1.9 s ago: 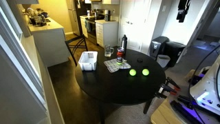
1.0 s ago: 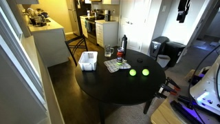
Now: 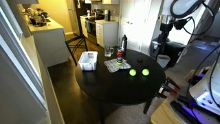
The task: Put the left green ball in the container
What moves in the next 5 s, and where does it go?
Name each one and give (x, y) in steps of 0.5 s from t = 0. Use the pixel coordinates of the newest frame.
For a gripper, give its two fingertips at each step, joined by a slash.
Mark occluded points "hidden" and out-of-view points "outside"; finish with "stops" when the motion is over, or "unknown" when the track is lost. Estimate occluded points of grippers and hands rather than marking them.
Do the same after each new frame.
gripper: (164, 43)/(160, 47) (158, 46)/(154, 51) (150, 47)/(147, 52) (143, 50)/(140, 55) (140, 51)/(137, 56) (140, 52)/(137, 57) (135, 62)/(132, 67) (132, 66)/(129, 70) (132, 70)/(128, 74) (133, 70)/(130, 74) (134, 70)/(131, 74)

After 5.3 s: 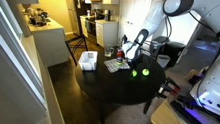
green tennis ball: (134, 73) (133, 73) (132, 72) (130, 69) (128, 67) (125, 59) (123, 55) (122, 52) (121, 50) (122, 48) (124, 47)
gripper: (136, 71)/(132, 76) (137, 71)/(134, 76) (135, 71)/(131, 75) (134, 72)/(131, 75) (129, 67)/(127, 70) (126, 58)/(123, 61) (124, 53)/(121, 56) (122, 50)/(119, 53) (122, 48)/(119, 51) (123, 46)/(120, 49) (125, 46)/(122, 49)

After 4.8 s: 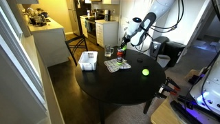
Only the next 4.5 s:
green tennis ball: (123, 47) (124, 47) (122, 47) (121, 47) (121, 47) (121, 47) (120, 54) (120, 59) stops
gripper: (125, 45)/(122, 48) (125, 45)/(122, 48) (123, 45)/(120, 48) (120, 46)/(117, 49) (120, 46)/(117, 49) (122, 44)/(119, 47) stops

